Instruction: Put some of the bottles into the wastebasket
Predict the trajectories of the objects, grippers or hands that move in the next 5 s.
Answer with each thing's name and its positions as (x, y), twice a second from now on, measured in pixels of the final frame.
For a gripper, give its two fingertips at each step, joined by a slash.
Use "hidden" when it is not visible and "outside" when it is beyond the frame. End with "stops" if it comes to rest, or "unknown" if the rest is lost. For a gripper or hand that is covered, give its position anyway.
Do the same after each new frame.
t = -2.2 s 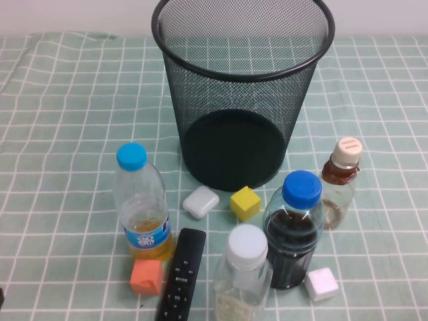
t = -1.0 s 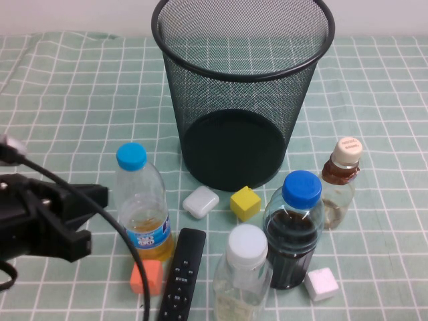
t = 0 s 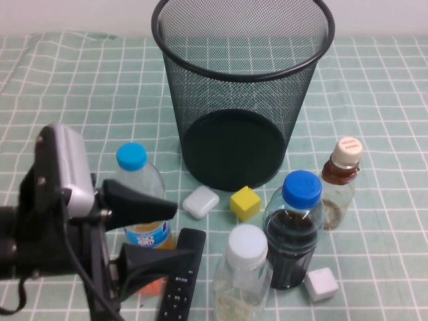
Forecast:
clear bottle with white cap: (243, 284) (243, 282) (244, 274) (237, 247) (224, 209) (229, 129) (247, 21) (223, 75) (228, 94) (234, 112) (237, 124)
small bottle with cream cap and brown collar: (336, 185) (336, 185) (336, 185) (336, 185) (336, 185) (336, 185) (336, 185) (336, 185) (339, 182) (343, 179) (369, 117)
robot's left gripper: (202, 254)/(216, 293) (263, 249)/(271, 305) (281, 229)/(294, 277) (283, 246)/(295, 291) (276, 241)/(286, 270) outside outside (280, 26)/(301, 43) (270, 19)/(297, 38) (267, 18)/(294, 37) outside
robot's right gripper: outside outside outside outside outside outside outside outside (362, 134)/(400, 107) (347, 153)/(373, 138) outside

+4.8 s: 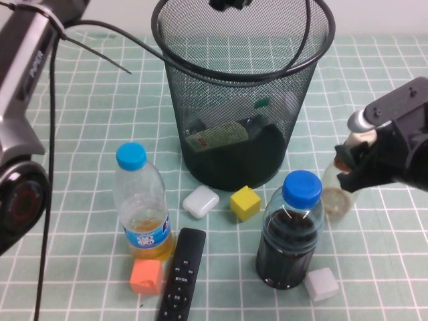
small bottle with cream cap and brown collar: (344, 177) (406, 25) (330, 50) (254, 75) (238, 101) (237, 117) stops
robot's left gripper: (275, 13)/(291, 25) outside (134, 31)/(134, 31) (130, 134)/(131, 134) (99, 41)/(99, 41) outside (32, 297)/(32, 297) (52, 316)/(52, 316) (52, 317)/(53, 317) outside outside
robot's right gripper: (379, 119)/(379, 119) outside outside outside outside outside outside outside outside outside outside

